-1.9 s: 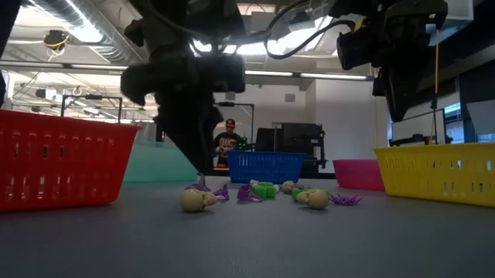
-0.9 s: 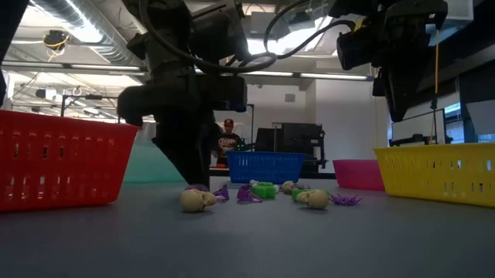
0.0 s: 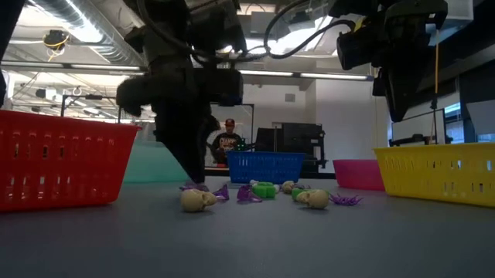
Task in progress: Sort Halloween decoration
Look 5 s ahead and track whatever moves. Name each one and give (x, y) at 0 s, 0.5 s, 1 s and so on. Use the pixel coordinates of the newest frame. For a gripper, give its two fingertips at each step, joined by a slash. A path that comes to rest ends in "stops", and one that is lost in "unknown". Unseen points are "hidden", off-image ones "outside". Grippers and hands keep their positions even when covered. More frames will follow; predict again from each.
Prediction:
purple bat ring: (190, 184) (189, 183) (189, 183) (189, 183) (189, 184) (189, 184) (189, 184) (194, 174) (192, 124) (164, 97) (123, 101)
robot's left gripper: (200, 180)/(199, 180) (202, 171)/(201, 171) (202, 171)/(199, 169) (190, 175)/(186, 173) (192, 182)/(188, 181) (190, 182)/(189, 182) (190, 182)/(190, 182) (191, 175)/(191, 175) (202, 110)/(202, 110) (129, 86)/(129, 86) (77, 99)/(77, 99)
robot's right gripper: (399, 113)/(396, 121) (399, 113)/(396, 121) (399, 113)/(396, 121) (399, 113)/(396, 121) (399, 113)/(396, 121) (400, 113)/(396, 121) (400, 113)/(396, 121) (400, 113)/(396, 121) (395, 114)/(391, 122) (346, 113)/(339, 115) (310, 110)/(305, 108)

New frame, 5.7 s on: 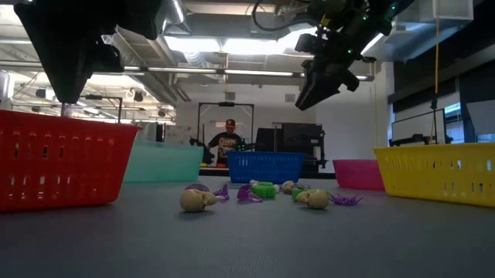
purple bat ring: (66, 107) hidden (65, 190) stops
robot's left gripper: (68, 103)/(64, 100) (95, 110)/(89, 103) (133, 111)/(132, 103) (213, 89)/(220, 75) (286, 91)/(292, 79) (315, 139)/(314, 130) (316, 160)/(306, 159) (328, 148)/(319, 147) (347, 121)/(338, 116) (326, 183)/(314, 185) (319, 198)/(307, 200)

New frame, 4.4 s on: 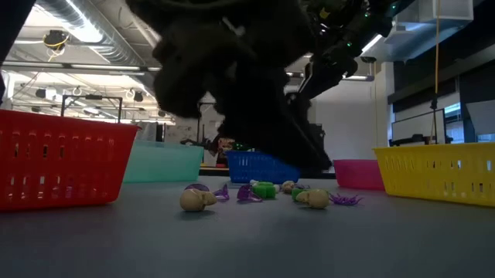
beige toy skull: (313, 199) (313, 199) (313, 199) (313, 199) (313, 199) (313, 199) (313, 199) (360, 142) hidden hidden hidden
robot's left gripper: (329, 169)/(318, 170) (322, 188)/(310, 189) (320, 204)/(307, 204) (318, 204)/(310, 205) (317, 205)/(310, 205) (316, 205)/(312, 205) (316, 200)/(313, 200) (361, 143)/(360, 143) (355, 103)/(357, 103) (362, 119)/(364, 119) (362, 112)/(370, 111)
robot's right gripper: (295, 102)/(293, 103) (295, 102)/(293, 103) (295, 102)/(293, 103) (295, 102)/(293, 103) (295, 102)/(293, 103) (295, 102)/(293, 103) (295, 102)/(293, 103) (287, 68)/(285, 70) (281, 24)/(280, 27) stops

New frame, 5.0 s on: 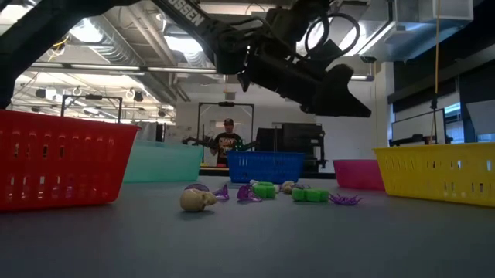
green plastic toy: (264, 192) (264, 192) (264, 192) (264, 192) (264, 192) (264, 192) (264, 192) (264, 192) (259, 183) (245, 163) (232, 143)
robot's left gripper: (362, 112)/(370, 111) (346, 95)/(352, 92) (295, 115)/(297, 110) (275, 120)/(274, 113) (271, 130)/(270, 122) (252, 178)/(246, 177) (250, 195)/(245, 196) (250, 196)/(247, 197) (249, 197)/(248, 197) (250, 182)/(249, 182) (229, 145)/(228, 144)
robot's right gripper: (280, 24)/(280, 27) (284, 27)/(282, 30) (286, 34)/(286, 36) stops

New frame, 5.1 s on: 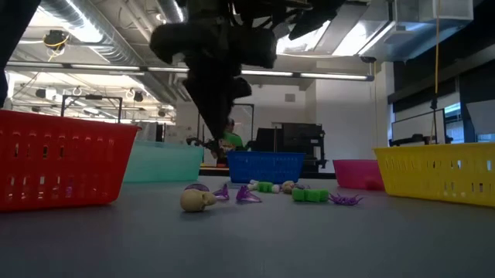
green plastic toy: (230, 139) (201, 107) hidden hidden hidden hidden hidden hidden hidden hidden hidden
robot's left gripper: (219, 136)/(218, 135) (190, 105)/(188, 104) (149, 136)/(148, 136) (142, 152)/(140, 152) (144, 153)/(141, 153) (145, 153)/(143, 153) (155, 153)/(154, 154) (155, 153)/(153, 154) (163, 129)/(163, 128) (178, 113)/(178, 111) (198, 103)/(199, 100)
robot's right gripper: (289, 36)/(289, 39) (290, 37)/(289, 39) (292, 38)/(291, 41) (290, 46)/(289, 49) (289, 48)/(288, 51) (292, 49)/(292, 54) (292, 47)/(296, 55) (285, 55)/(290, 63) (288, 87)/(295, 94) (277, 117)/(285, 124) (283, 162)/(291, 166)

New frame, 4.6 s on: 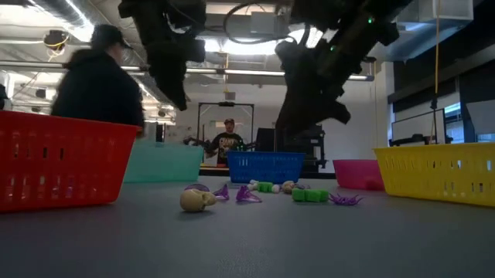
robot's left gripper: (183, 111)/(184, 109) (199, 103)/(199, 100) stops
robot's right gripper: (277, 129)/(285, 136) (283, 166)/(292, 170) (277, 165)/(286, 169) (262, 141)/(271, 146) (278, 178)/(288, 178) (280, 183)/(290, 183) (286, 188)/(296, 188) (287, 189)/(297, 189) (293, 189)/(293, 189) (292, 189)/(293, 189) (292, 185)/(293, 185)

